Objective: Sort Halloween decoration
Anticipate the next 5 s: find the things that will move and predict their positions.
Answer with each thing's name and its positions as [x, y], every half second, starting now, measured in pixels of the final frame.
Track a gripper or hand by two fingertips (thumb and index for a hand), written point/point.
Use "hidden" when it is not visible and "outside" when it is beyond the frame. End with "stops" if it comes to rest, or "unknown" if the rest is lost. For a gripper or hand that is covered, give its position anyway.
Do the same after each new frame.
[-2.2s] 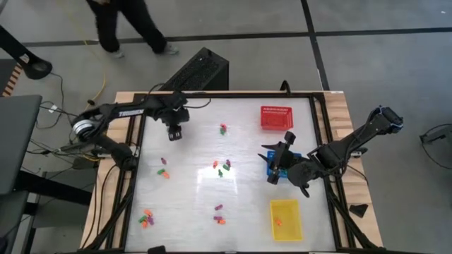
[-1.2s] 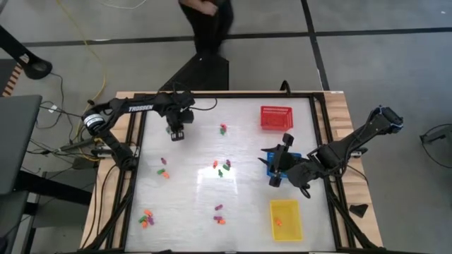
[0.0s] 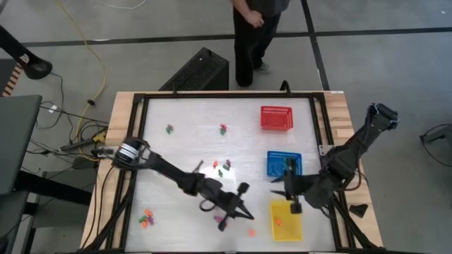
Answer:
orange toy piece: [251, 233] [255, 231] [257, 230] hidden hidden hidden hidden hidden hidden hidden [275, 226]
robot's left gripper: [254, 218]/[254, 219] [245, 214]/[245, 214] [213, 184]/[213, 184] [199, 162]/[199, 163] [198, 160]/[198, 164] [198, 158]/[198, 162] [198, 158]/[198, 162] [198, 158]/[198, 162] [197, 159]/[197, 163] [182, 157]/[182, 161] [176, 184]/[174, 188]
robot's right gripper: [271, 192]/[271, 183] [275, 224]/[273, 215] [259, 234]/[257, 226] [257, 236]/[256, 228] [259, 233]/[258, 225] [259, 229]/[259, 228] [268, 225]/[268, 225] [287, 222]/[287, 221] [291, 218]/[292, 215] [243, 210]/[242, 202] [205, 195]/[204, 188]

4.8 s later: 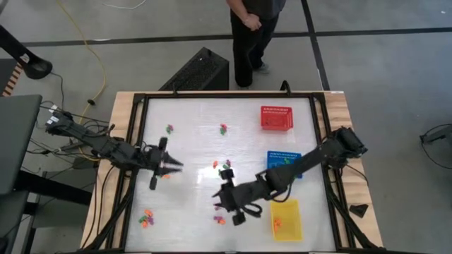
orange toy piece: [148, 212] [148, 212] hidden hidden hidden hidden hidden hidden hidden [178, 203] [196, 195]
robot's left gripper: [183, 167]/[182, 171] [162, 197]/[161, 199] [155, 205]/[154, 207] [149, 212]/[148, 214] [150, 210]/[150, 212] [153, 208]/[152, 210] [153, 205]/[150, 212] [152, 205]/[149, 212] [151, 208]/[151, 208] [182, 201]/[182, 201] [197, 197]/[197, 197]
robot's right gripper: [214, 204]/[212, 196] [198, 192]/[197, 186] [201, 197]/[200, 190] [203, 197]/[202, 190] [204, 196]/[203, 190] [205, 194]/[204, 187] [205, 194]/[204, 188] [206, 195]/[205, 188] [208, 194]/[207, 188] [215, 198]/[214, 191] [203, 201]/[201, 195]

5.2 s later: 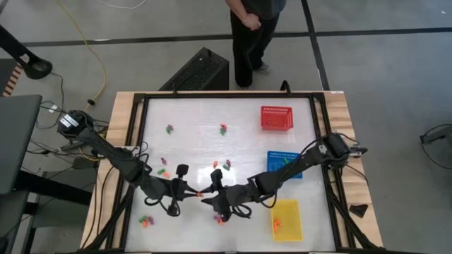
orange toy piece: [199, 195] [201, 194] [201, 193] [220, 195] hidden hidden hidden hidden hidden [285, 223] [285, 223]
robot's left gripper: [199, 194]/[199, 194] [202, 194]/[202, 194] [202, 192]/[202, 193] [202, 179]/[202, 186] [203, 172]/[203, 179] [210, 154]/[209, 161] [198, 151]/[198, 158] [193, 148]/[193, 155] stops
robot's right gripper: [201, 200]/[200, 191] [202, 197]/[200, 189] [201, 194]/[201, 192] [217, 197]/[217, 197] [273, 213]/[273, 213] [292, 222]/[292, 221] [290, 223]/[293, 218] [262, 219]/[263, 212] [224, 216]/[222, 207] [219, 211]/[216, 202] [218, 210]/[217, 206]

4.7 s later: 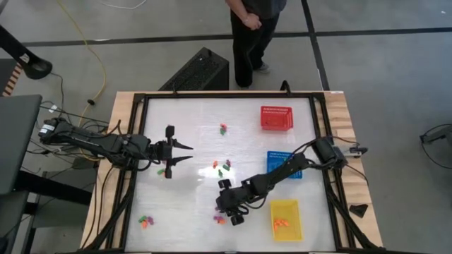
purple toy piece: [218, 207] [218, 207] hidden hidden hidden hidden hidden hidden [280, 116] hidden hidden
hand on the left: [260, 22]/[257, 28] [260, 22]/[257, 28] [260, 22]/[257, 28] [260, 21]/[257, 28] [261, 20]/[258, 27] [262, 19]/[259, 25] [262, 18]/[259, 24] [262, 14]/[259, 21] [262, 11]/[260, 17] [265, 11]/[262, 17] [267, 12]/[264, 18]
robot's right gripper: [220, 212]/[217, 203] [219, 208]/[218, 206] [231, 187]/[231, 185] [253, 134]/[254, 132] [266, 117]/[268, 116] [266, 119]/[272, 115] [241, 114]/[246, 110] [213, 125]/[217, 120] [219, 130]/[223, 126] [219, 135]/[223, 130] [221, 134]/[225, 129]

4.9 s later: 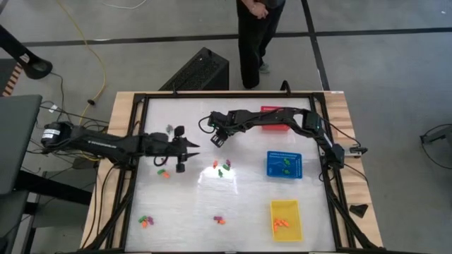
robot's left gripper: [200, 147]/[200, 153] [198, 147]/[198, 153] [198, 147]/[198, 153] [198, 147]/[198, 153] [197, 148]/[197, 153] [197, 148]/[197, 154] [197, 148]/[198, 153] [199, 147]/[199, 153] [199, 147]/[199, 153] [199, 147]/[199, 153] [178, 155]/[178, 160]
robot's right gripper: [221, 134]/[225, 129] [219, 137]/[223, 133] [220, 134]/[224, 130] [221, 134]/[223, 132] [224, 138]/[224, 138] [248, 153]/[248, 153] [276, 166]/[276, 165] [279, 164]/[279, 164] [279, 164]/[279, 163] [259, 161]/[259, 161] [234, 174]/[234, 172]

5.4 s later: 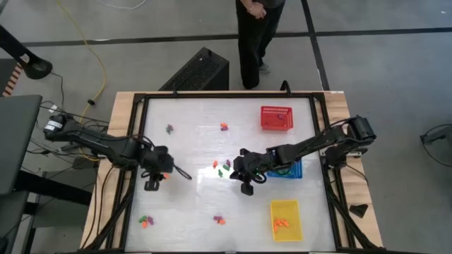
orange toy piece: [165, 175] hidden hidden hidden [206, 186] [242, 212] [273, 221] [282, 219] stops
hand on the left: [265, 12]/[262, 18] [266, 12]/[263, 18] [267, 12]/[265, 18] [273, 15]/[270, 20] [295, 24]/[291, 30] [321, 33]/[317, 41] [371, 23]/[365, 29] [422, 14]/[415, 19] outside outside outside
robot's left gripper: [167, 173]/[166, 178] [167, 173]/[165, 179] [165, 174]/[165, 177] [173, 175]/[173, 176] [208, 185]/[207, 186] [243, 211]/[243, 212] [275, 222]/[275, 223] [285, 218]/[285, 219] [283, 214]/[282, 218] [284, 212]/[282, 218] [266, 195]/[264, 201]
robot's right gripper: [230, 178]/[230, 176] [231, 180]/[231, 178] [231, 180]/[231, 178] [240, 179]/[240, 178] [248, 186]/[248, 185] [260, 168]/[260, 166] [267, 165]/[268, 163] [267, 163]/[268, 161] [267, 162]/[268, 161] [266, 161]/[267, 159] [266, 148]/[267, 146]

